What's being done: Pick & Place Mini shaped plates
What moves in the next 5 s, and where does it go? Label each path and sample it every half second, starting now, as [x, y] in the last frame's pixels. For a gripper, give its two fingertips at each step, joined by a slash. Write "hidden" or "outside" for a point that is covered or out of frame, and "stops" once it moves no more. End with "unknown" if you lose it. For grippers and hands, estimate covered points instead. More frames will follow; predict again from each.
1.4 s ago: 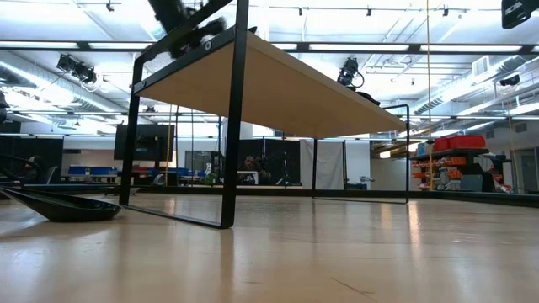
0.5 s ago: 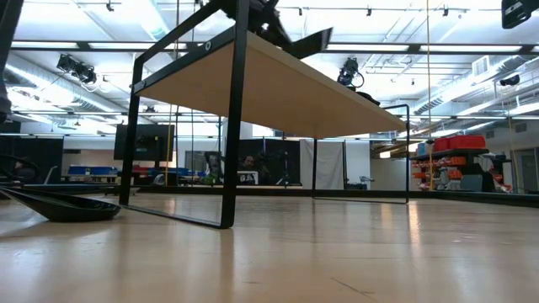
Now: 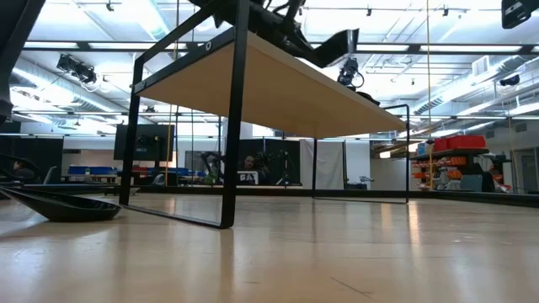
robot's left gripper: [319, 54]/[319, 54] [332, 79]/[332, 79] [329, 85]/[334, 77] [319, 82]/[329, 65] [277, 97]/[289, 86] [253, 119]/[266, 111] [227, 145]/[241, 140] [187, 156]/[200, 153] [142, 171]/[150, 173] [119, 168]/[117, 174] [122, 167]/[117, 174]

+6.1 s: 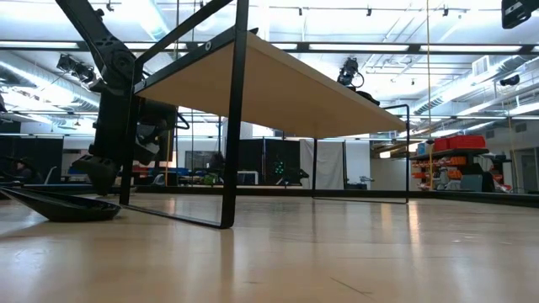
robot's left gripper: [110, 189]/[103, 195] [107, 193]/[107, 193] [110, 184]/[110, 184] [118, 174]/[118, 174] [117, 178]/[111, 182] [125, 177]/[116, 183] [125, 177]/[116, 183] [117, 182]/[107, 188] [114, 185]/[104, 191] [111, 187]/[104, 190] [108, 187]/[106, 188]

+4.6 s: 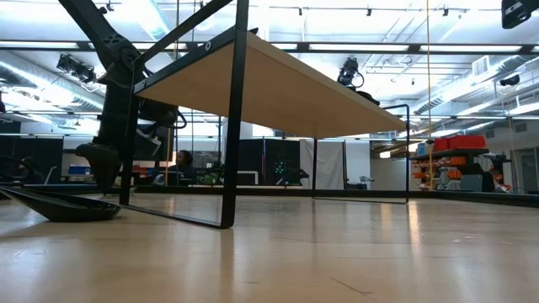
robot's left gripper: [110, 187]/[105, 190] [108, 187]/[106, 187] [111, 182]/[111, 182] [111, 182]/[109, 184] [124, 178]/[117, 188] [121, 182]/[112, 195] [121, 183]/[112, 197] [117, 190]/[113, 196] [117, 192]/[115, 194] [117, 193]/[116, 193] [119, 187]/[119, 187]

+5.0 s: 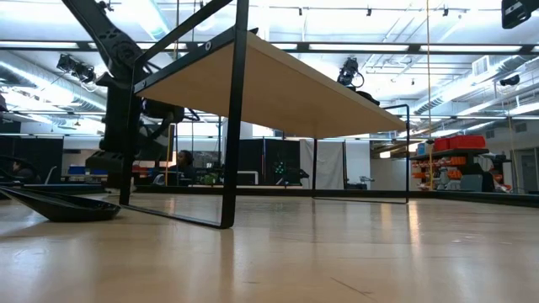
small square black plate: [116, 184] [118, 165] [146, 108] hidden hidden hidden hidden hidden hidden hidden [280, 0]
robot's left gripper: [119, 187]/[119, 187] [118, 167]/[118, 167] [145, 109]/[144, 109] [185, 64]/[185, 64] [212, 26]/[212, 26] outside outside outside outside outside outside

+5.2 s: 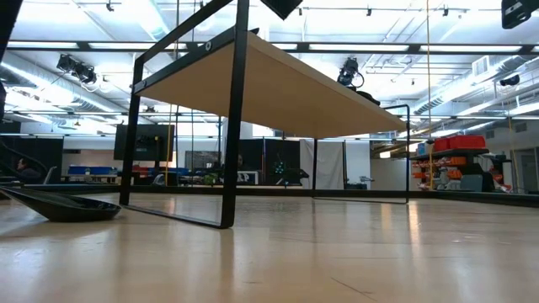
small square black plate: [280, 0] [287, 23] [291, 43] [291, 45] [291, 47] [292, 48] [293, 45] [283, 32] [273, 33] [278, 30] [287, 39]
robot's left gripper: outside [274, 25]/[274, 25] [276, 41]/[276, 41] [273, 49]/[273, 49] [273, 47]/[273, 47] [277, 47]/[277, 47] [277, 45]/[277, 45] [268, 23]/[268, 23] [253, 34]/[253, 34] [258, 34]/[258, 34] [272, 38]/[272, 38]

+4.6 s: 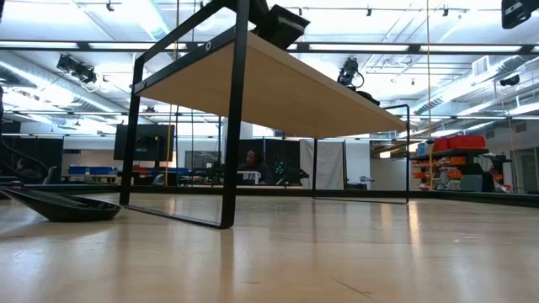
small square black plate: [280, 28] [288, 41] [286, 48] [286, 50] hidden hidden hidden hidden hidden hidden hidden
robot's left gripper: [266, 25]/[266, 25] [272, 40]/[272, 40] [271, 51]/[270, 51] [270, 53]/[270, 53] [271, 52]/[268, 54] [273, 48]/[267, 51] outside outside outside [82, 23]/[65, 14] [34, 52]/[11, 41]

